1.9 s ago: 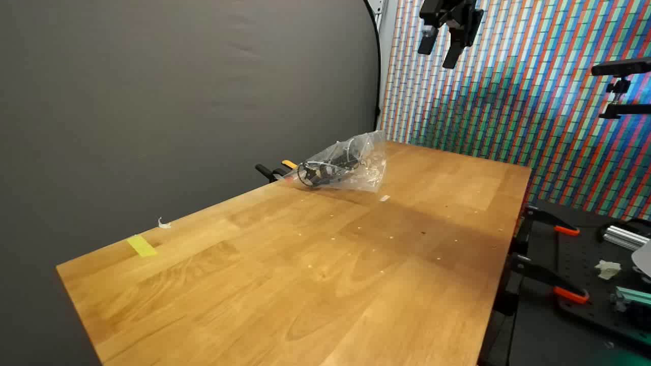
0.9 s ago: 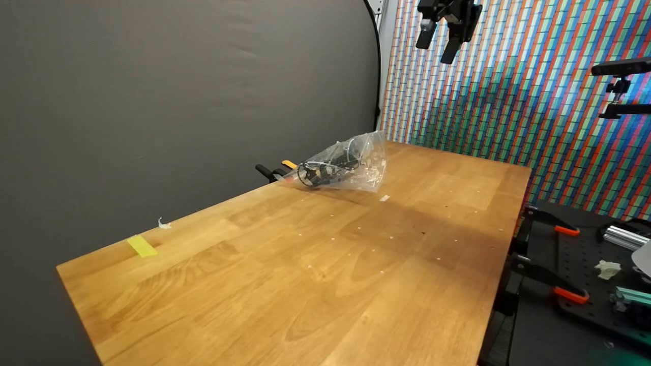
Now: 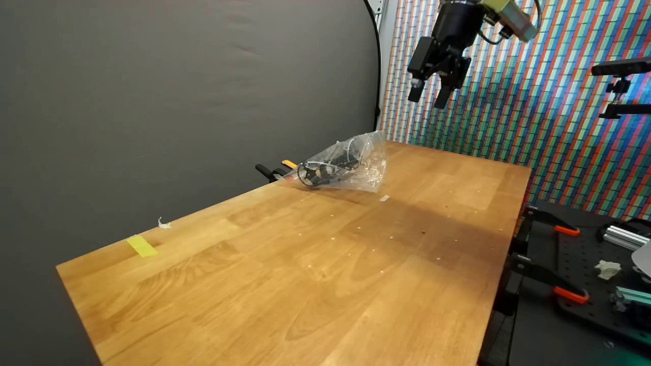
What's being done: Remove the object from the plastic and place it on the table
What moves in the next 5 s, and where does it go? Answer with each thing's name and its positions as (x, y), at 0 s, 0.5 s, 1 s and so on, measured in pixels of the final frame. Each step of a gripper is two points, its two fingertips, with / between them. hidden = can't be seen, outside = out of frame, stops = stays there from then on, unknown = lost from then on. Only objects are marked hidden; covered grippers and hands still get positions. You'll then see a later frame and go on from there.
gripper: (437, 107)/(414, 102) (431, 144)/(407, 143) (416, 164)/(392, 166) (399, 164)/(375, 165) (391, 159)/(367, 158) (399, 162)/(373, 161) (387, 167)/(359, 162) (369, 169)/(342, 162) (363, 167)/(337, 160) (357, 164)/(332, 159) (367, 167)/(346, 172)

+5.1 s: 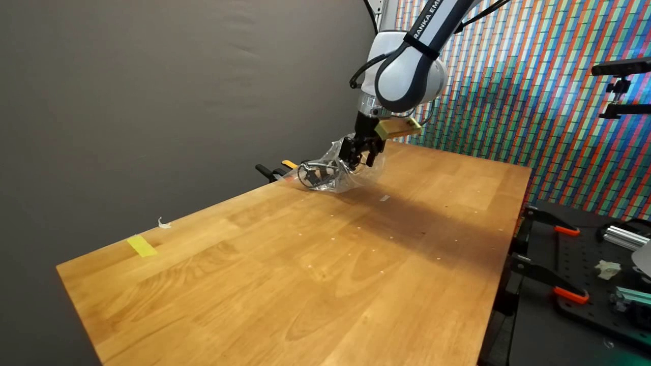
black cable harness with brackets: (329, 170) (328, 170) (328, 170) (328, 170) (329, 167) (332, 166) (335, 168) (338, 168) (342, 167) (351, 157) (365, 139)
gripper: (367, 166)/(347, 172) (361, 158)/(343, 169) (355, 153)/(339, 168) (353, 156)/(338, 171) (348, 158)/(340, 165) (350, 162)/(347, 165) (366, 161)/(363, 164) (376, 149)/(373, 152) (387, 139)/(384, 142) (400, 110)/(396, 111) (405, 65)/(401, 65)

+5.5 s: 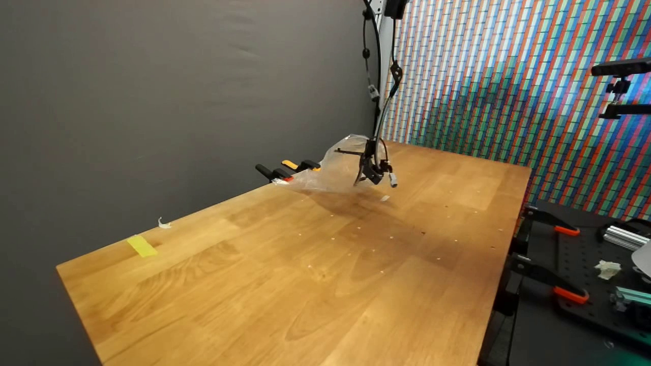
black cable harness with brackets: (377, 122) (360, 128) (338, 139) (321, 148) (300, 161) (274, 190) (297, 197) (321, 204) (339, 208) (356, 203) (363, 204)
clear plastic bag: (338, 169) (339, 179) (340, 180) (339, 180) (339, 183) (345, 185) (346, 185) (346, 184) (347, 184) stops
gripper: (395, 17)/(390, 15) outside outside outside outside outside (302, 72)/(294, 70) (348, 106)/(342, 104) (390, 124)/(385, 123) (426, 144)/(421, 143) (453, 144)/(437, 139)

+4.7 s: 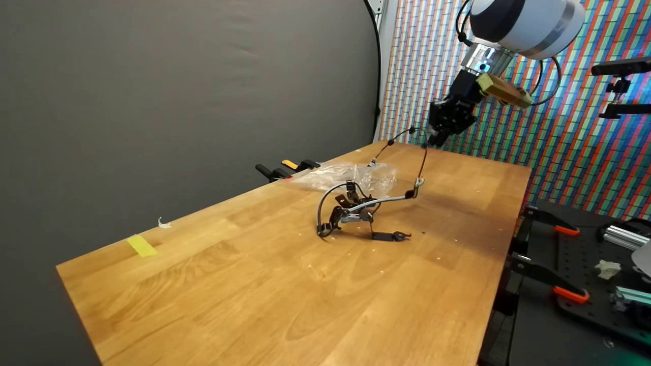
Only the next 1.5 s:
gripper: (437, 146)/(430, 145) (458, 142)/(437, 137) (463, 138)/(437, 134) (453, 99)/(424, 97)

